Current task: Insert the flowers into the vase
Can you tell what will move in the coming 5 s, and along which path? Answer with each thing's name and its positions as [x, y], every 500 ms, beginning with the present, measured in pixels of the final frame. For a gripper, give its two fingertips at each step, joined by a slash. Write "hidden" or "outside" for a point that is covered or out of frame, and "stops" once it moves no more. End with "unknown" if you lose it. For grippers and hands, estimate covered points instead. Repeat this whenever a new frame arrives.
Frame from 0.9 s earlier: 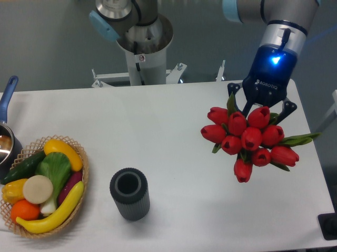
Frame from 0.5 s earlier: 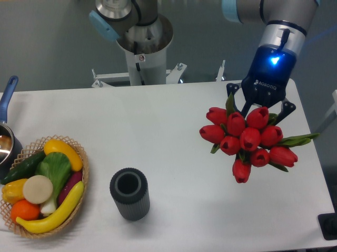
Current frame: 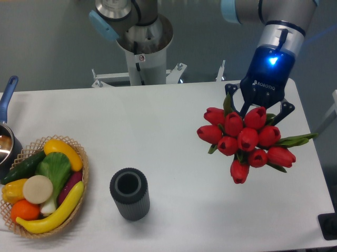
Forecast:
red tulip bouquet: [248, 142] [229, 154] [194, 146] [146, 132] [117, 126] [102, 132] [109, 148] [121, 162] [122, 171] [121, 179] [123, 181]
gripper: [248, 144]/[234, 138] [232, 157]/[218, 151] [204, 167]/[191, 159] [151, 154]/[141, 143] [122, 148]/[114, 137] [105, 159]/[99, 148] [114, 170]/[107, 159] [127, 180]/[120, 169] [127, 184]/[120, 173] [128, 190]/[120, 178] [141, 196]/[121, 167]

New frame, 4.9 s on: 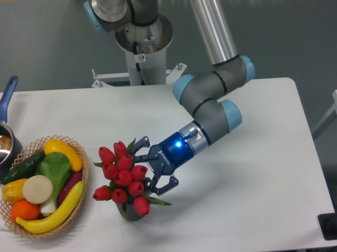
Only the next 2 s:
gripper: [139, 197]/[120, 168] [151, 192]/[131, 165] [191, 175]/[165, 154] [254, 142]/[221, 130] [271, 108]/[243, 94]

